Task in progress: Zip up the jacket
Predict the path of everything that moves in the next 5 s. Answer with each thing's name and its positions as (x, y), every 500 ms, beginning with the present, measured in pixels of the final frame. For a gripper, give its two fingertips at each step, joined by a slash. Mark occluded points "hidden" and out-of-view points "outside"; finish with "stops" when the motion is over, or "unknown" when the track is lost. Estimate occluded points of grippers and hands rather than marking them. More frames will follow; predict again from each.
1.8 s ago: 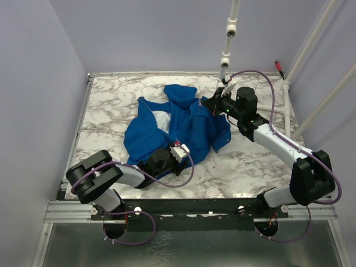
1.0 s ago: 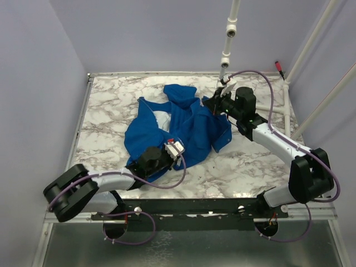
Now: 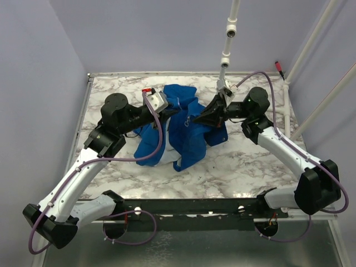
blue jacket: (178, 127) (178, 130) (175, 135) (176, 135) (176, 135) (177, 135) (177, 136) (178, 130) (176, 101) (179, 97) (186, 117)
robot's left gripper: (175, 105)/(177, 109) (179, 114)/(180, 119) (179, 121)/(183, 132) (183, 154)/(186, 165) (180, 156)/(185, 168) (186, 159)/(191, 171) (189, 163)/(190, 165) (183, 132)/(184, 132) (131, 32)/(132, 33) (196, 86)/(196, 86) (198, 137)/(198, 149)
robot's right gripper: (192, 119)/(192, 119) (193, 127)/(193, 127) (191, 124)/(191, 124) (203, 111)/(203, 111) (206, 110)/(206, 110) (207, 109)/(207, 109) (209, 108)/(209, 107) (209, 102)/(210, 102) (209, 79)/(210, 79) (221, 79)/(221, 79) (222, 98)/(222, 98)

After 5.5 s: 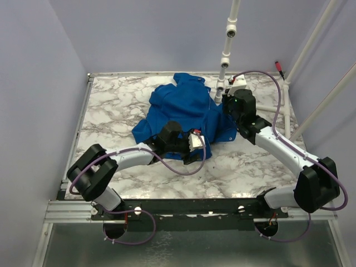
blue jacket: (184, 118) (184, 118) (184, 118) (185, 117) (187, 116) (188, 115) (186, 120) (185, 124) (183, 127) stops
robot's left gripper: (199, 143)/(201, 158) (207, 145)/(213, 160) (204, 148)/(208, 160) (204, 155)/(205, 157) (202, 148)/(202, 148) (180, 85)/(180, 85) (176, 94)/(176, 94) (175, 97)/(175, 97) (179, 108)/(179, 108) stops
robot's right gripper: (225, 98)/(225, 98) (225, 99)/(225, 99) (227, 99)/(227, 99) (228, 99)/(228, 99) (227, 99)/(228, 99) (210, 101)/(210, 101) (199, 111)/(199, 111) (195, 115)/(195, 115) (194, 117)/(194, 117) stops

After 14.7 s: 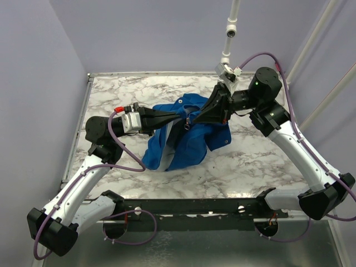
blue jacket: (185, 131) (186, 133) (186, 133) (187, 134) (187, 134) (187, 134) (187, 134) (187, 134) (188, 136) (189, 139) (189, 141)
robot's left gripper: (180, 113)/(180, 113) (180, 113)/(180, 113) (180, 115)/(180, 115) (180, 114)/(180, 114) (180, 114)/(180, 114) (180, 114)/(180, 114) (180, 114)/(180, 114) (181, 115)/(181, 115) (183, 119)/(183, 119) (185, 125)/(185, 125) (186, 125)/(186, 125)
robot's right gripper: (192, 120)/(192, 120) (192, 118)/(192, 118) (192, 117)/(192, 117) (192, 120)/(192, 120) (193, 121)/(193, 121) (193, 121)/(193, 121) (193, 120)/(193, 120) (192, 119)/(192, 118) (195, 124)/(195, 124) (198, 128)/(198, 127) (197, 124)/(197, 124)

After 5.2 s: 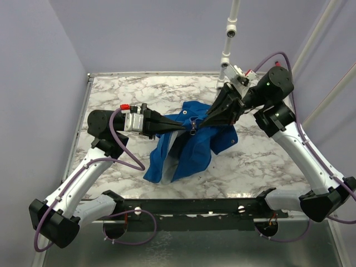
robot's right gripper: (198, 123)/(198, 123) (197, 130)/(197, 129) (197, 130)/(197, 129) (197, 129)/(197, 129) (198, 129)/(198, 129) (199, 130)/(199, 130) (199, 129)/(199, 128) (198, 127)/(198, 127) (200, 127)/(200, 127) (197, 126)/(197, 125) (196, 125)/(196, 125)

